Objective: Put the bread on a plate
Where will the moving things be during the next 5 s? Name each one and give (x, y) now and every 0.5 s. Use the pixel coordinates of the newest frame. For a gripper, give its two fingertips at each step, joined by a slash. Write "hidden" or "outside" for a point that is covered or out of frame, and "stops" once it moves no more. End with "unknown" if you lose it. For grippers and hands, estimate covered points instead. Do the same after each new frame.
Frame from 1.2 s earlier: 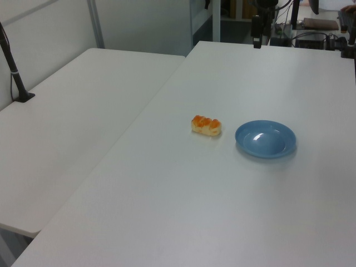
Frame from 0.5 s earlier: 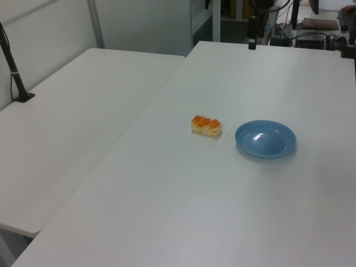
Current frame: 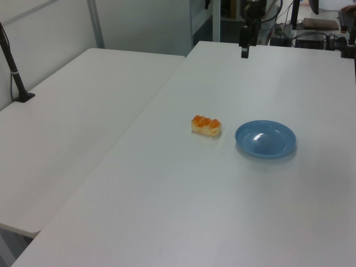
golden bread roll: (206, 126) (206, 126) (206, 126) (206, 126) (205, 122) (211, 116) (239, 108) (260, 121) (263, 130) (264, 136) (264, 136)
gripper: (253, 46)/(245, 57) (238, 63)/(230, 74) (215, 95)/(207, 107) (209, 114)/(199, 126) (206, 124)/(199, 132) (205, 112)/(199, 117) (239, 105)/(235, 111) (257, 120)/(253, 126) (261, 132)/(258, 139) (260, 130)/(255, 141) (257, 104)/(250, 117)

